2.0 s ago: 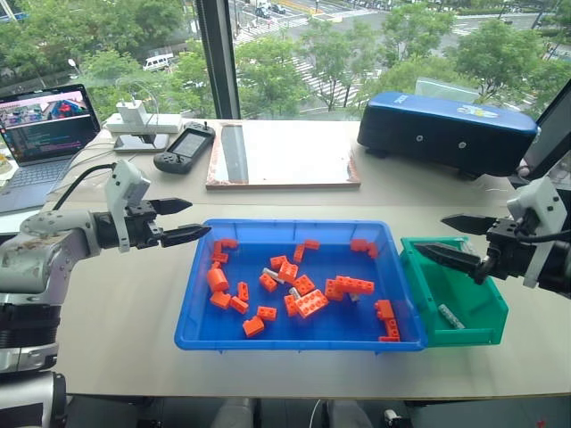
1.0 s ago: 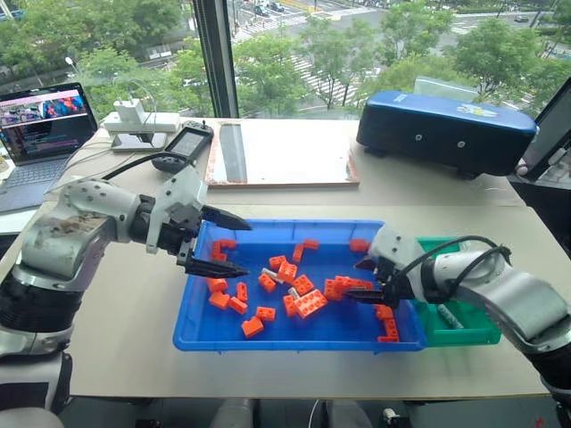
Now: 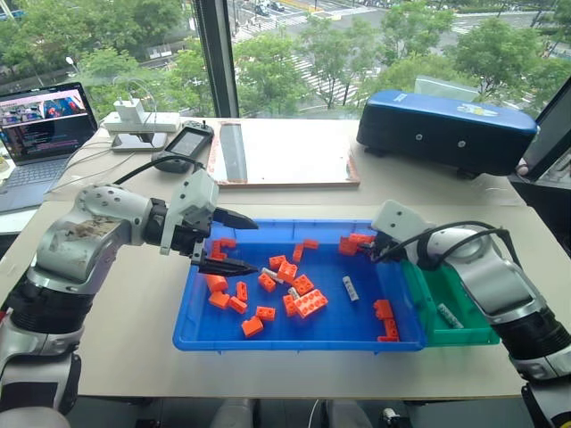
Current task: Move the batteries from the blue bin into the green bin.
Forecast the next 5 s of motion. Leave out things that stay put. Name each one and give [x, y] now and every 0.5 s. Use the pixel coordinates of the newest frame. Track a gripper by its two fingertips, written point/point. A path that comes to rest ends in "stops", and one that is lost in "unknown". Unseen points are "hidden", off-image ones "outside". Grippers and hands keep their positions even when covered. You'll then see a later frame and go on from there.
long orange brick assembly: [360, 243] [358, 257] [349, 267] [349, 267] [349, 267] [349, 267] [349, 267] [349, 267] hidden [349, 267] [349, 267]
gray battery: [351, 288] [351, 288] [351, 288] [344, 291] [387, 266] [463, 227] hidden hidden hidden hidden hidden
wide orange eight-stud brick: [310, 303] [310, 303] [310, 303] [310, 303] [310, 303] [310, 303] [310, 303] [310, 303] [310, 303] [310, 305] [324, 282]
left gripper: [259, 227]/[259, 270] [259, 227]/[259, 270] [259, 227]/[259, 270] [257, 227]/[257, 269] [265, 222]/[263, 264] [277, 212]/[274, 256] [279, 199]/[276, 244] [264, 213]/[264, 255] [255, 216]/[257, 258] stops
right gripper: [360, 243]/[357, 248] [349, 257]/[336, 293] [348, 278]/[331, 309] [345, 286]/[335, 300] [388, 264]/[383, 271] [463, 227]/[458, 235] [460, 257]/[438, 276] [350, 265]/[347, 307] [309, 277]/[320, 321] [300, 292]/[314, 322] [319, 271]/[324, 293]

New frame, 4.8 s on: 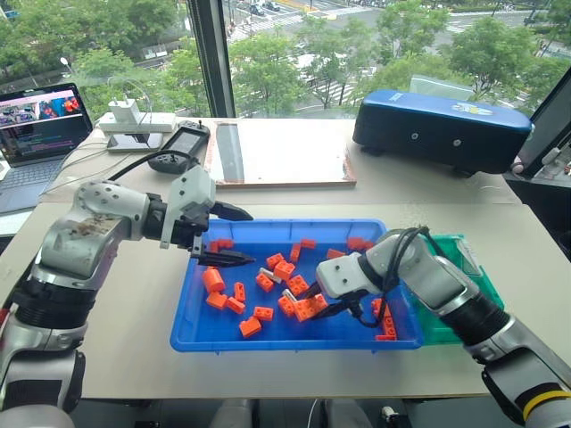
wide orange eight-stud brick: [310, 307] [345, 245] [347, 246] [349, 247] [349, 247] [349, 247] hidden [349, 247] [349, 247] hidden [349, 247]
gray battery: [293, 300] [293, 300] [293, 300] [293, 300] [292, 301] [291, 300] [300, 294] [384, 259] [432, 251] hidden hidden
left gripper: [254, 218]/[256, 260] [257, 217]/[259, 259] [257, 217]/[259, 259] [255, 219]/[257, 261] [252, 222]/[254, 263] [252, 223]/[253, 264] [253, 223]/[254, 264] [264, 216]/[263, 258] [265, 212]/[263, 255] [241, 216]/[243, 256] [225, 223]/[227, 261]
right gripper: [303, 295]/[312, 318] [343, 235]/[343, 255] [318, 265]/[317, 297] [303, 281]/[296, 316] [310, 284]/[299, 317] [299, 293]/[291, 310] [305, 290]/[299, 300] [390, 256]/[384, 265] [408, 250]/[400, 265] [328, 252]/[320, 282] [295, 255]/[280, 285]

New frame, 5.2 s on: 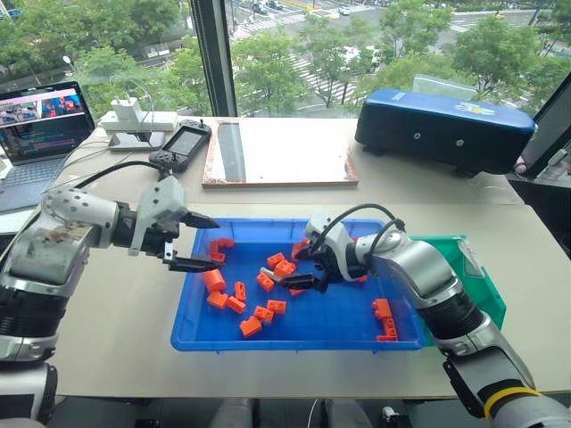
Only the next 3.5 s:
square orange brick: [284, 270] [284, 270] hidden hidden hidden hidden hidden [370, 265]
gray battery: [271, 276] [271, 276] [271, 275] [270, 275] [269, 275] [268, 266] [267, 257] [274, 247]
left gripper: [220, 226]/[221, 265] [220, 226]/[222, 266] [222, 229]/[223, 268] [223, 231]/[223, 270] [222, 235]/[223, 273] [227, 233]/[227, 271] [231, 232]/[232, 270] [237, 228]/[237, 267]
right gripper: [294, 256]/[276, 283] [291, 267]/[280, 282] [291, 264]/[278, 284] [291, 261]/[275, 286] [294, 257]/[275, 285] [286, 254]/[272, 275] [278, 252]/[269, 265] [282, 244]/[276, 254]

